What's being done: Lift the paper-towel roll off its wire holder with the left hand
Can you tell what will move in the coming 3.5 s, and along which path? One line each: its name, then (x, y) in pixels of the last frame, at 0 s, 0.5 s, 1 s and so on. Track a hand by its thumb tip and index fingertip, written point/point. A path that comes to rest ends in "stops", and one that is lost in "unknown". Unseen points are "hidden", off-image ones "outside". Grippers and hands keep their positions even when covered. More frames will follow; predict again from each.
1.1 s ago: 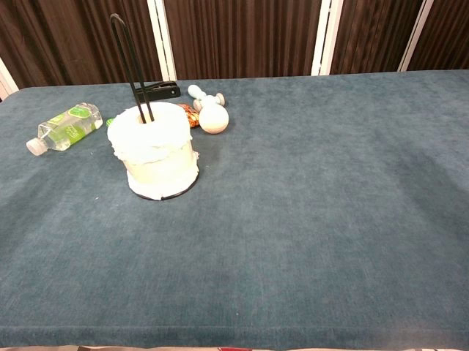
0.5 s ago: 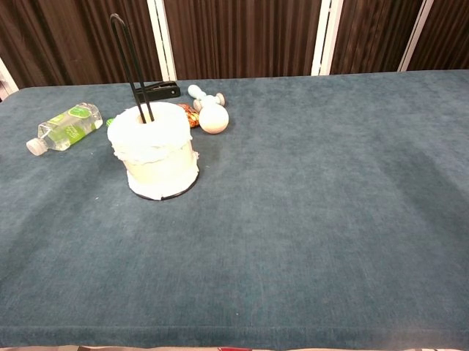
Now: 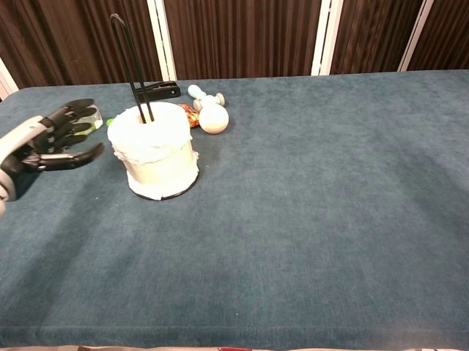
white paper-towel roll: (154, 150) (154, 150) (159, 149) (160, 138) (141, 76) (95, 3) (38, 18) (72, 128)
black wire towel holder: (149, 118) (149, 118) (151, 118) (155, 116) (161, 111) (167, 112) stops
left robot hand: (103, 146)/(94, 101) (136, 151)/(123, 100) (149, 151)/(136, 106) (150, 138)/(139, 98) (139, 95)/(119, 56) outside outside (69, 154)/(59, 108)

